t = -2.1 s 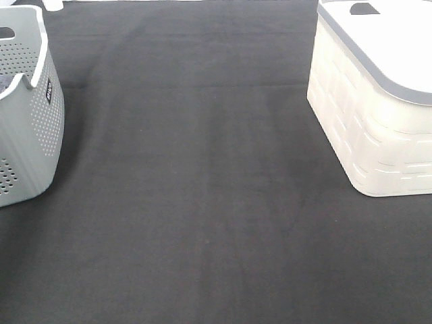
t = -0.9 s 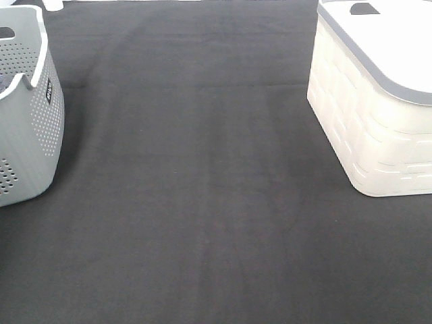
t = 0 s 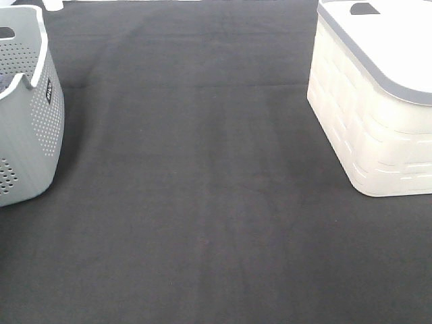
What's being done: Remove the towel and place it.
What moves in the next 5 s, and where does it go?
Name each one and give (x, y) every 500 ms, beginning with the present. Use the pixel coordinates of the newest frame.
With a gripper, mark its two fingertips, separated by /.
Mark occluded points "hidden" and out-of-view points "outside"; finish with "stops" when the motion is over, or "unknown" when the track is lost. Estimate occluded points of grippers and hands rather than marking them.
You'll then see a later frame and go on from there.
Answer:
grey-purple towel: hidden hidden hidden (24, 23) (72, 22) (116, 33) (149, 43) (152, 58) (155, 63) (157, 67) (173, 76)
right gripper: outside outside outside outside outside outside outside (277, 107)/(282, 110) (179, 125)/(192, 122) (138, 110)/(160, 112) (126, 123)/(150, 125)

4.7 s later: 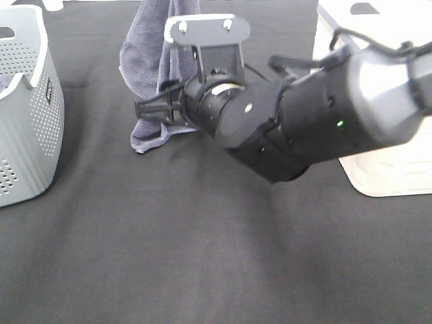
grey-purple towel: (165, 73) (180, 80) (193, 84) (199, 87) (205, 86) (209, 85) (209, 84) (209, 84) (204, 77) (166, 66) (110, 69)
right gripper: (136, 109)/(159, 113) (117, 136)/(142, 136) (104, 151)/(131, 149) (119, 147)/(142, 148) (136, 158)/(155, 160) (148, 165)/(164, 167) (156, 168)/(168, 170) (155, 165)/(162, 167) (144, 154)/(147, 155) (121, 136)/(124, 138) (118, 141)/(122, 142)

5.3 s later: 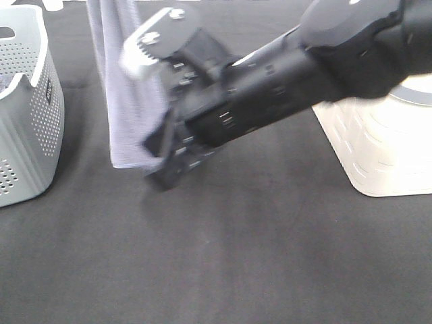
grey-purple towel: (134, 80) (181, 68) (192, 61) (199, 51) (207, 41) (210, 62) (212, 89) (215, 115) (212, 134) (210, 153) (210, 162)
left gripper: outside outside outside outside outside outside outside (157, 90)/(155, 95) (148, 130)/(146, 134) (148, 156)/(140, 167) (142, 131)/(132, 149)
right gripper: (155, 182)/(158, 184) (280, 107)/(278, 106) (316, 46)/(312, 44) outside outside outside outside (317, 207)/(314, 204) (322, 241)/(318, 238) (324, 253)/(312, 233) (335, 231)/(312, 193)

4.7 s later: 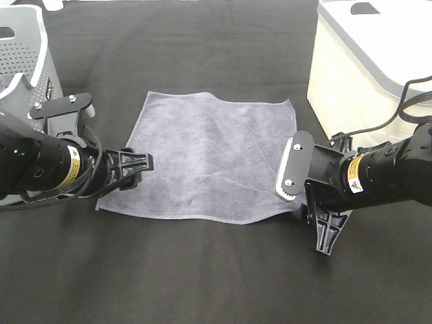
left gripper: (152, 162)/(140, 178) (134, 103)/(125, 123) (116, 44)/(110, 69) outside outside outside outside outside outside outside outside
right gripper: (324, 253)/(306, 220) (345, 212)/(317, 169) (366, 171)/(327, 118) (370, 69)/(352, 48) outside outside outside outside outside outside outside

